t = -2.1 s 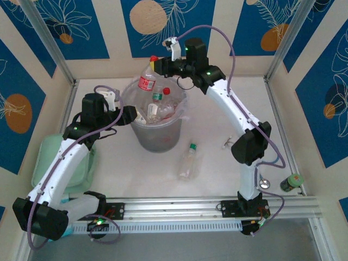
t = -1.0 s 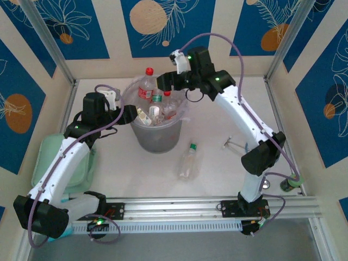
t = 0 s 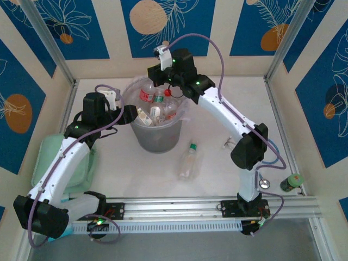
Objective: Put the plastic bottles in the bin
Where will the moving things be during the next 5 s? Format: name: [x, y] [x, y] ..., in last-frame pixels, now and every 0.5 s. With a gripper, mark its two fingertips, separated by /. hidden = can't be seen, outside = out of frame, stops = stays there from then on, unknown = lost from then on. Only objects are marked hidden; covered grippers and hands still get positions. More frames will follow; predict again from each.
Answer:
clear bottle with green neck band: [188, 161] [188, 161] [188, 161] [188, 161] [188, 161] [191, 160] [194, 158] [206, 144] [225, 88] [164, 83] [148, 102]
robot's left gripper: [124, 112]/[136, 109] [123, 108]/[136, 105] [120, 105]/[135, 102] [115, 103]/[132, 102] [114, 103]/[132, 101] [114, 106]/[132, 104] [113, 107]/[130, 103] [112, 109]/[130, 104] [111, 108]/[129, 104] [103, 105]/[122, 101] [103, 98]/[122, 94]
robot's right gripper: [152, 68]/[152, 68] [153, 67]/[163, 66] [200, 81]/[217, 84] [195, 150]/[214, 157] [184, 156]/[202, 163] [186, 159]/[202, 165] [192, 155]/[203, 159] [207, 142]/[215, 146] [226, 89]/[233, 92] [156, 78]/[163, 76] [152, 101]/[159, 98]

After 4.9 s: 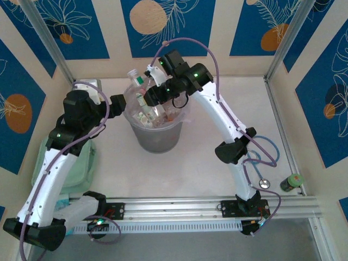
large clear bottle with red label: [146, 96] [143, 97] [143, 96] [143, 95] [143, 95] [155, 93] [169, 91] [173, 90] stops
clear bottle with green neck band: [148, 100] [146, 106] [145, 107] [145, 108] [146, 108] [157, 105] [172, 102] stops
grey bin with plastic liner: [156, 114] [154, 116] [154, 116] [155, 116] [156, 116] [167, 115] [181, 113] [184, 113] stops
robot's left gripper: [101, 100]/[120, 96] [107, 94]/[126, 90] [109, 93]/[127, 87] [109, 100]/[126, 95] [120, 107]/[136, 104] [139, 104]/[155, 102] [155, 102]/[172, 102] [115, 93]/[138, 97] [101, 124]/[122, 123] [106, 117]/[126, 118] [104, 124]/[123, 125]
robot's right gripper: [151, 99]/[158, 96] [150, 106]/[158, 102] [145, 108]/[158, 101] [155, 89]/[172, 82] [197, 87]/[215, 88] [222, 104]/[238, 110] [229, 115]/[246, 121] [235, 119]/[254, 126] [235, 133]/[253, 140] [233, 124]/[251, 130] [229, 121]/[247, 124]

